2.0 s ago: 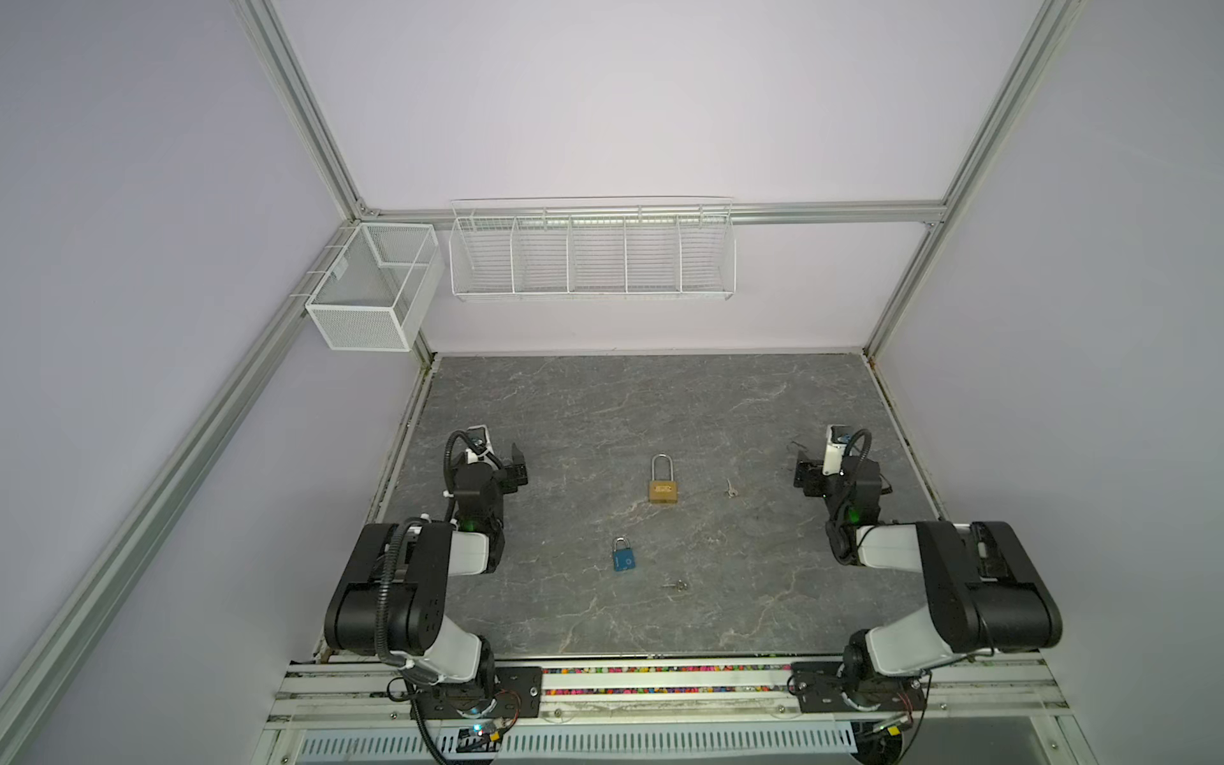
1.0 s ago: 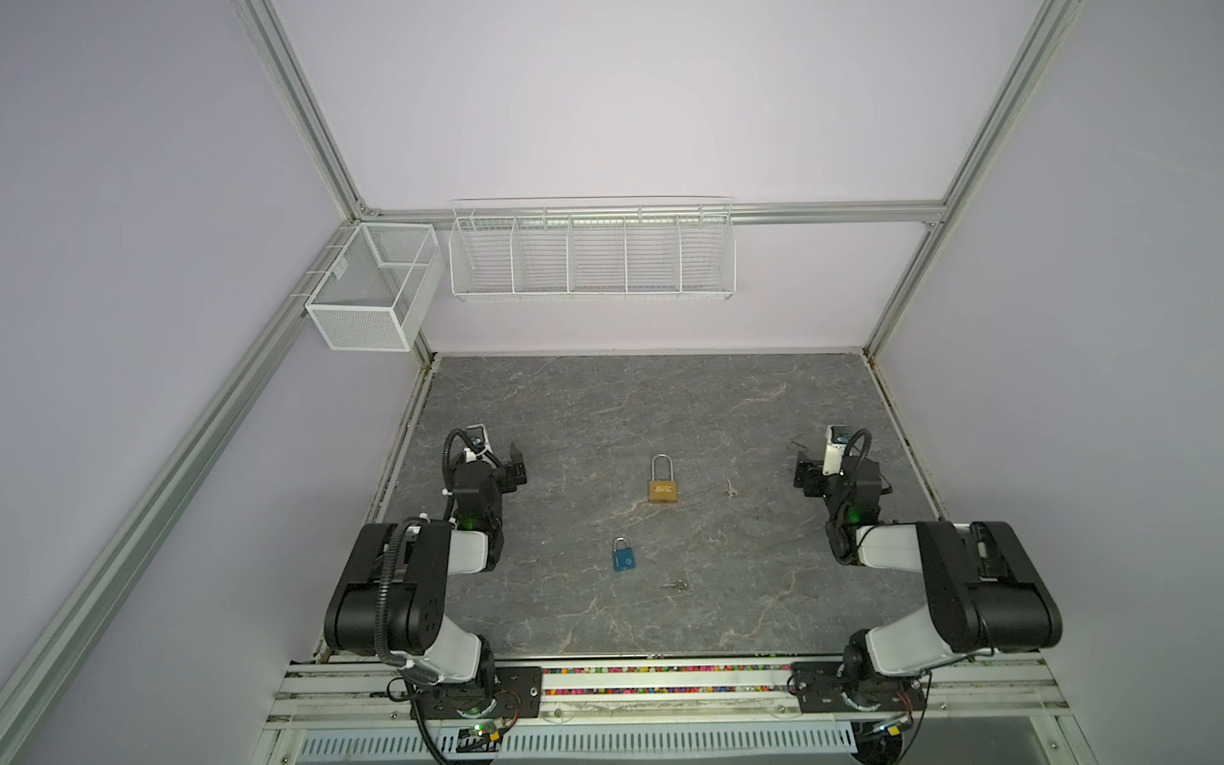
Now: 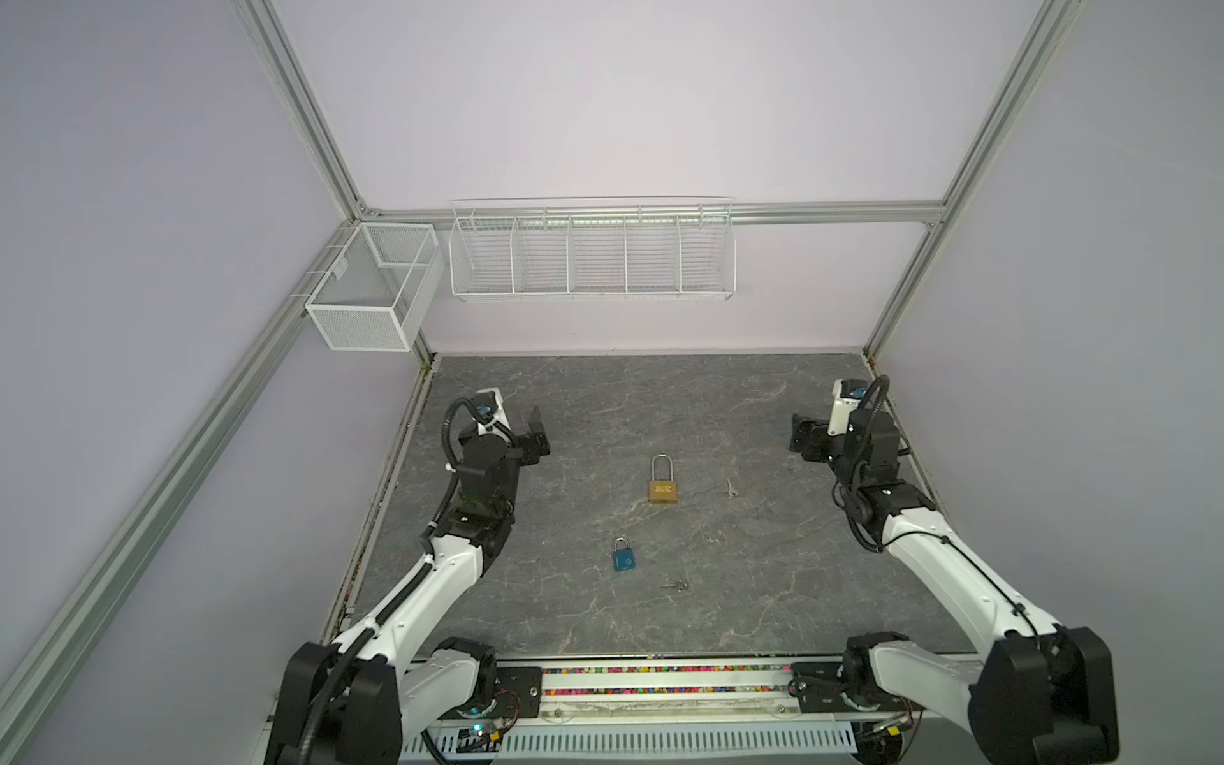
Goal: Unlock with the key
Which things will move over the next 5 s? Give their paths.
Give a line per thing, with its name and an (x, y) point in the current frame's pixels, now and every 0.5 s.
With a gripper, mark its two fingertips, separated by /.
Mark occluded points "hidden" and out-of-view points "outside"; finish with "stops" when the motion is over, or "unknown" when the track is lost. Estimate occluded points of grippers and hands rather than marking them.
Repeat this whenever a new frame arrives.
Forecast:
robot's left gripper: (488, 416)/(536, 410) (608, 486)/(636, 477) (599, 503)/(626, 490) (597, 503)/(623, 490) (598, 500)/(624, 487) stops
robot's right gripper: (793, 418)/(836, 422) (723, 507)/(758, 507) (718, 488)/(744, 488) (709, 488)/(727, 484) (721, 492)/(735, 487) (723, 493)/(734, 489) (724, 495)/(732, 491) (726, 494)/(730, 492) (728, 493)/(731, 492) (729, 491)/(731, 490) (722, 479)/(724, 478)

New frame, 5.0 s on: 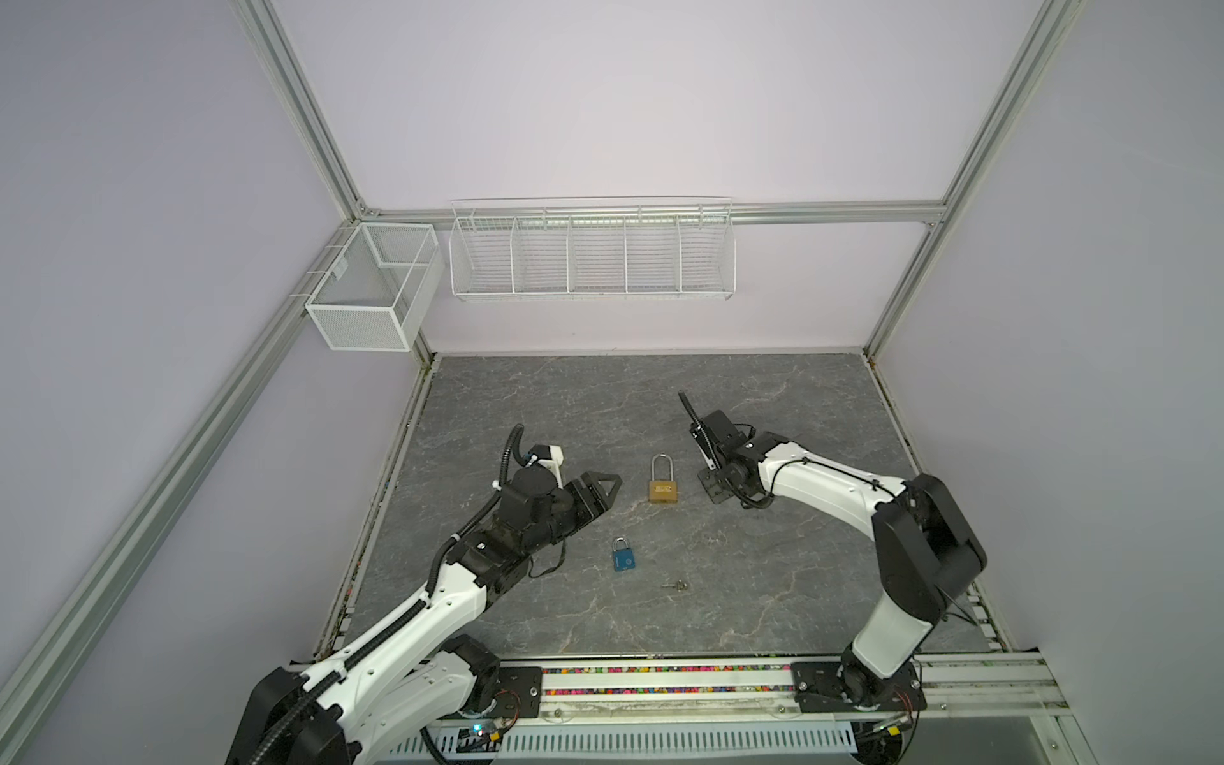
robot's left gripper: (595, 498)/(618, 480) (628, 493)/(639, 470) (681, 481)/(678, 460) (709, 472)/(700, 453) (707, 471)/(698, 453) (708, 472)/(698, 453) (705, 468)/(696, 450) stops
robot's right gripper: (722, 479)/(724, 478) (704, 470)/(706, 469) (701, 457)/(703, 456) (709, 449)/(712, 448) (717, 466)/(740, 458) (724, 479)/(746, 476) (711, 476)/(727, 477) (700, 471)/(713, 473) stops

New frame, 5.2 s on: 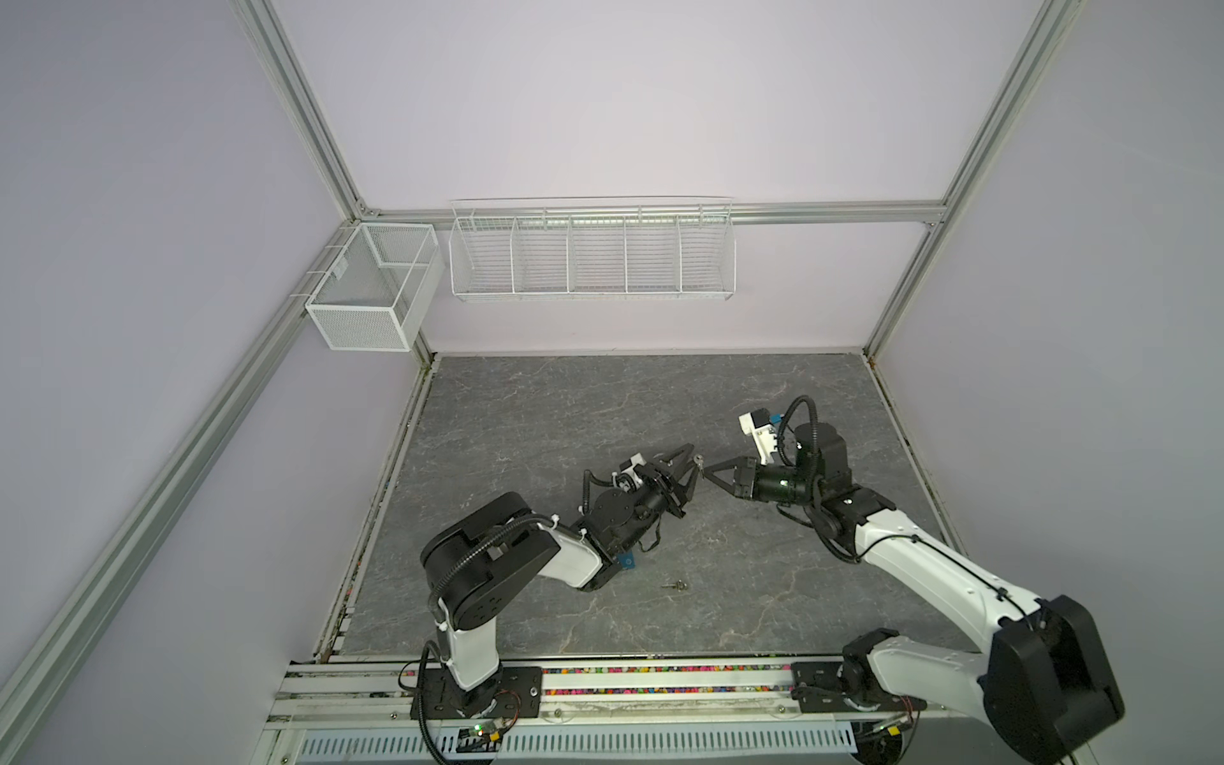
small silver key: (698, 463) (709, 464) (719, 465) hidden hidden hidden hidden (673, 453) stops
robot's left gripper: (700, 460)/(693, 448) (699, 457)/(697, 454) (675, 478)/(675, 468) (623, 480)/(640, 471) (602, 494)/(620, 486) (601, 495)/(619, 488) (623, 480)/(638, 473) (655, 460)/(660, 458) (662, 446)/(667, 444) stops
robot's right gripper: (704, 472)/(705, 472) (706, 469)/(708, 469) (727, 466)/(748, 468) (717, 463)/(737, 462) (708, 461)/(722, 461) (706, 462)/(708, 462) (706, 468)/(708, 468) (683, 451)/(684, 450) (674, 452)/(674, 451) stops

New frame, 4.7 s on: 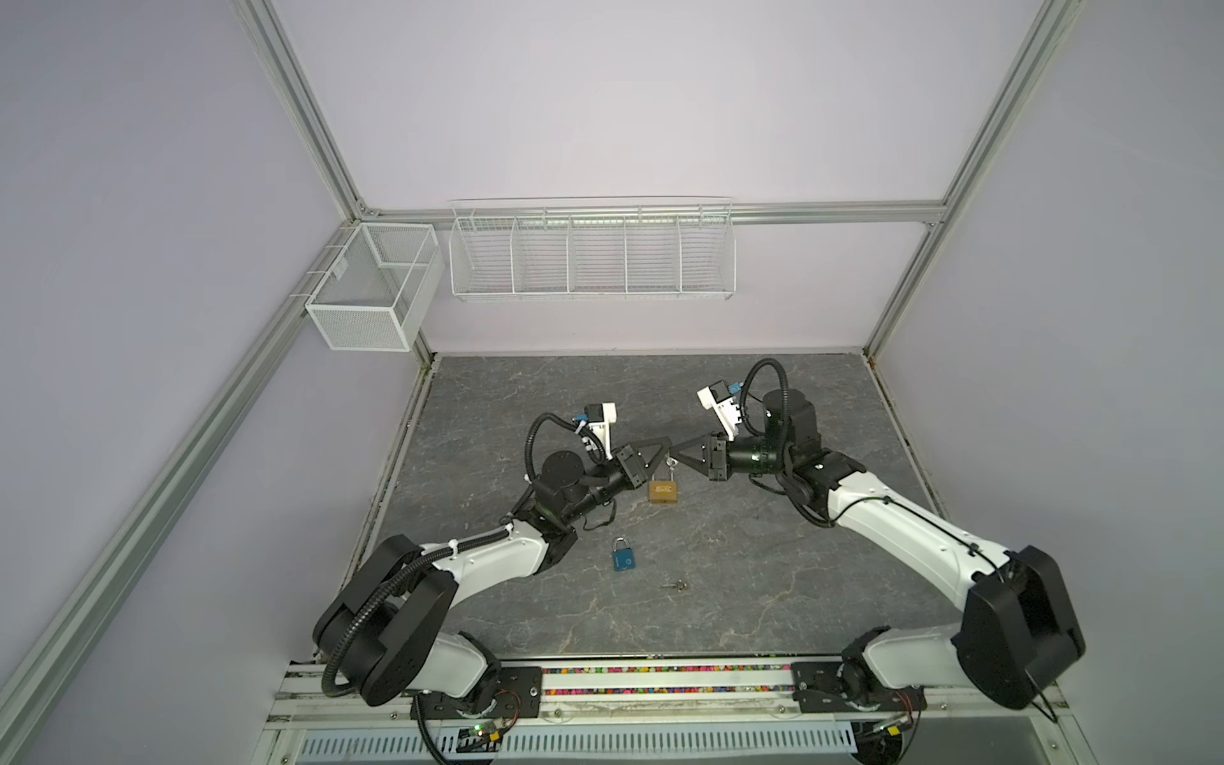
small silver key: (671, 459) (668, 457) (666, 453) (665, 449) (664, 446) (664, 446) (665, 447) (689, 461) (721, 479) (733, 507) (742, 532)
robot's left gripper: (668, 443)/(669, 442) (666, 440)/(667, 440) (655, 436)/(656, 435) (661, 433)/(661, 433) (661, 431)/(661, 431) (662, 431)/(662, 431) (662, 432)/(663, 432) (658, 431)/(661, 428) (639, 430)/(663, 419) (650, 478)/(683, 478) (645, 488)/(679, 489)
robot's right gripper: (669, 453)/(670, 452) (669, 451)/(678, 447) (688, 457)/(697, 454) (668, 447)/(674, 444) (660, 447)/(661, 446) (663, 448)/(664, 447) (666, 449)/(666, 449) (671, 452)/(671, 452) (721, 481)/(723, 481) (748, 537)/(750, 537) (747, 541)/(748, 541)

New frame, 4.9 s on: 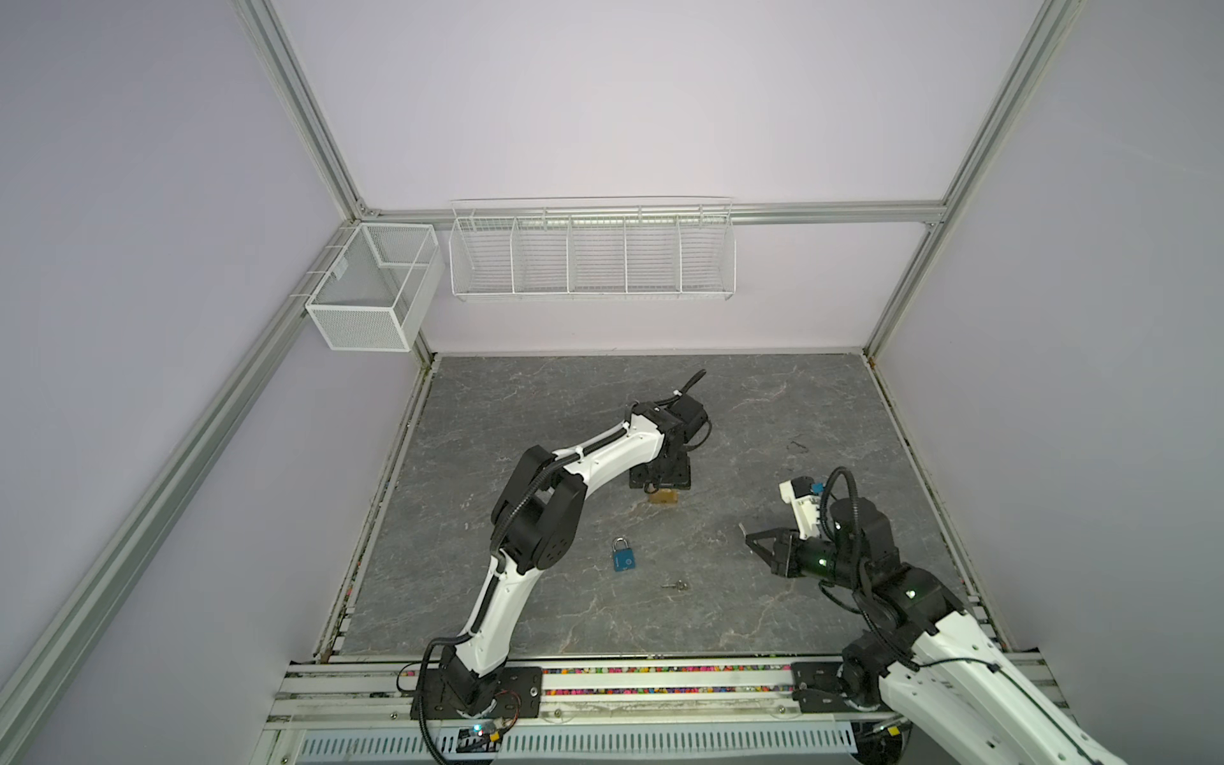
small silver key: (742, 532) (740, 535) (729, 527) (718, 519) (711, 508) (710, 493) (707, 491) (705, 488) stops
brass padlock: (662, 482) (662, 482) (668, 478) (673, 473) (680, 467) (687, 457) stops
robot's left gripper: (645, 486)/(679, 487) (649, 491)/(682, 491) (656, 493)/(674, 492) (662, 490)/(683, 482) (676, 477)/(692, 463) (683, 473)/(699, 458) stops
robot's right gripper: (747, 539)/(748, 539) (745, 543)/(747, 544) (746, 541)/(747, 541) (731, 532)/(732, 532) (711, 518)/(712, 518) (713, 501)/(714, 500) (711, 497)/(712, 497) (709, 495)/(710, 494) stops

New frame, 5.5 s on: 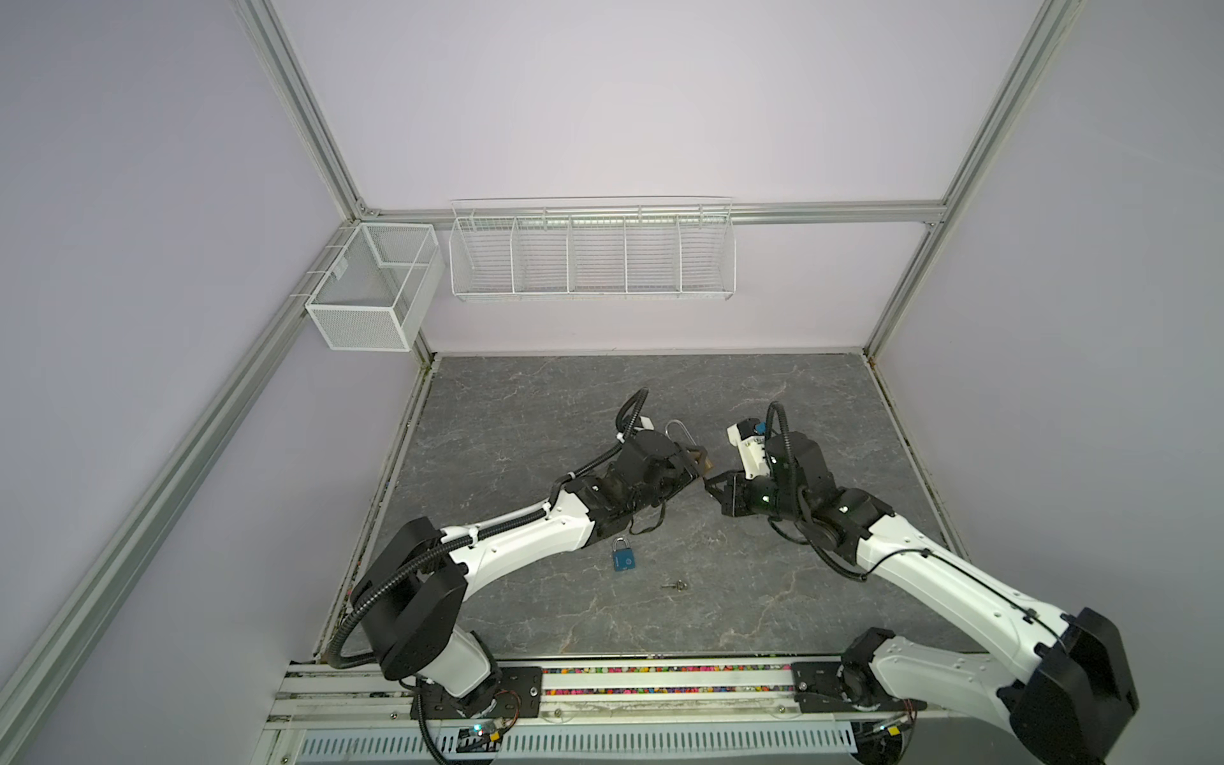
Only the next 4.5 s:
robot's right gripper: (706, 483)/(708, 483) (709, 480)/(714, 479) (710, 472)/(731, 470) (719, 492)/(734, 488) (714, 489)/(725, 486) (714, 490)/(718, 489) stops

